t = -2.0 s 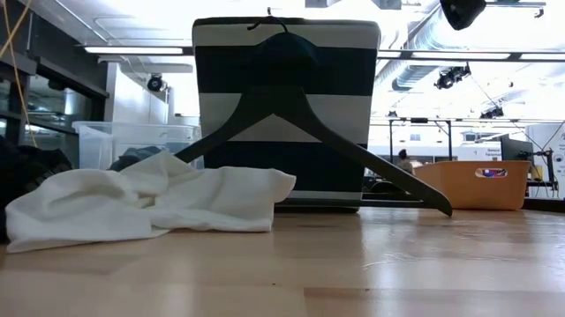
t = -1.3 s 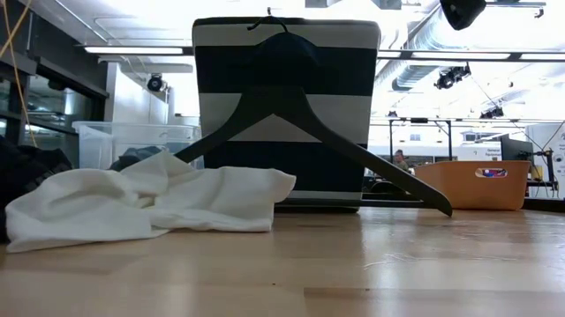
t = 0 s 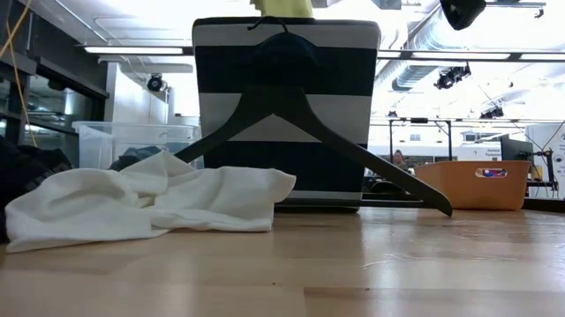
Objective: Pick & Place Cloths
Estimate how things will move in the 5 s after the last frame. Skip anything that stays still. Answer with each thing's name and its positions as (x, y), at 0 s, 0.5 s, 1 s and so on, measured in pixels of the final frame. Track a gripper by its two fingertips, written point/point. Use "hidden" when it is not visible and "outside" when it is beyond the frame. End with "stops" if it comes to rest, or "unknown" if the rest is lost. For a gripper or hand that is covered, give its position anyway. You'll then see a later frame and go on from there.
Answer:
yellow cloth: (285, 19) (283, 42) hidden hidden hidden hidden hidden hidden hidden hidden hidden
robot's left gripper: outside (281, 5)/(281, 5) (281, 43)/(282, 43) (277, 95)/(277, 95) (272, 136)/(272, 136) (271, 138)/(274, 138) (269, 81)/(275, 78) (238, 33)/(242, 24) outside outside outside

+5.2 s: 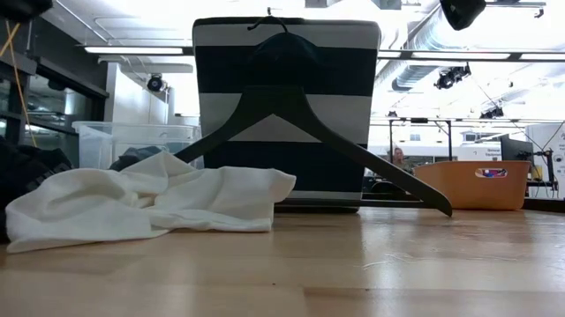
black cloth: (25, 187) (25, 187) (24, 189) (23, 191) (22, 195) (22, 194) (28, 163) (38, 90) (46, 31) hidden hidden
robot's left gripper: outside outside (14, 124)/outside (9, 163)/outside (2, 184)/outside outside outside outside outside outside outside

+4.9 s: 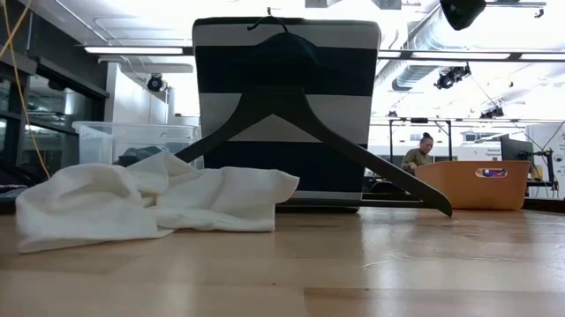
black cloth: hidden hidden (165, 32) (155, 77) (156, 103) (157, 128) (148, 145) (140, 160) (141, 169) (145, 174) (146, 174)
robot's left gripper: outside outside (167, 0)/(167, 0) (157, 47)/(157, 47) (155, 71)/(155, 71) (158, 90)/(158, 90) (151, 111)/(151, 111) (142, 135)/(142, 135) (140, 157)/(140, 157) (145, 174)/(145, 174) (147, 180)/(147, 180)

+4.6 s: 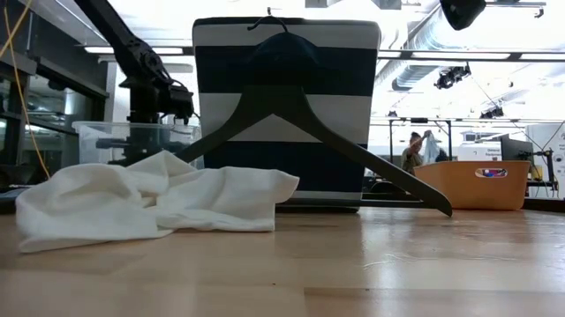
robot's left gripper: (144, 177)/(144, 177) (147, 180)/(147, 180) (144, 180)/(151, 180) (152, 152)/(168, 152) (160, 114)/(175, 114) (154, 76)/(169, 73) (155, 58)/(169, 52) (137, 52)/(148, 44) (83, 76)/(89, 72) (32, 123)/(40, 127) (11, 168)/(19, 174)

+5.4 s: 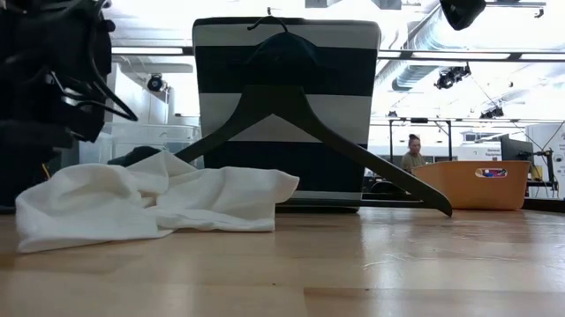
blue-gray cloth with tag: (19, 203) (19, 203) (25, 195) (107, 99) (188, 36) (264, 20) (340, 4) (361, 0) (364, 0) (367, 0) (376, 0)
robot's left gripper: outside/(7, 203) (1, 204)/(7, 206) (39, 182)/(39, 182) (141, 50)/(141, 50) outside outside outside outside outside outside outside
robot's right gripper: outside/(399, 5) outside/(399, 5) outside/(399, 5) outside/(399, 5) outside/(399, 5) outside/(398, 5) outside outside outside outside outside

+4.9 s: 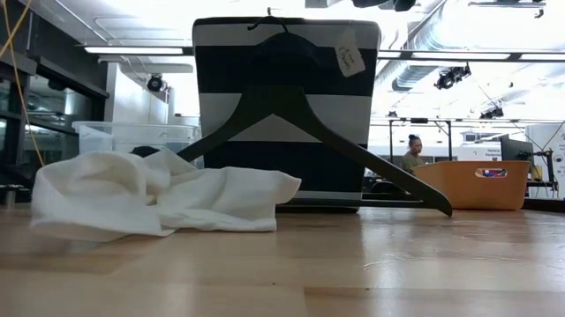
blue-gray cloth with tag: (371, 0) (399, 0) (420, 4) (436, 37) (451, 79) (458, 116) (460, 150) hidden hidden (464, 176) (464, 176)
robot's left gripper: outside outside outside outside outside outside (270, 5)/outside (266, 12)/outside stops
robot's right gripper: outside outside outside (411, 38)/(412, 38) (429, 76)/(429, 76) (449, 131)/(449, 131) (450, 159)/(450, 159) (445, 187)/(445, 187) (440, 199)/(447, 199) (418, 172)/(448, 176) (433, 165)/(447, 168)

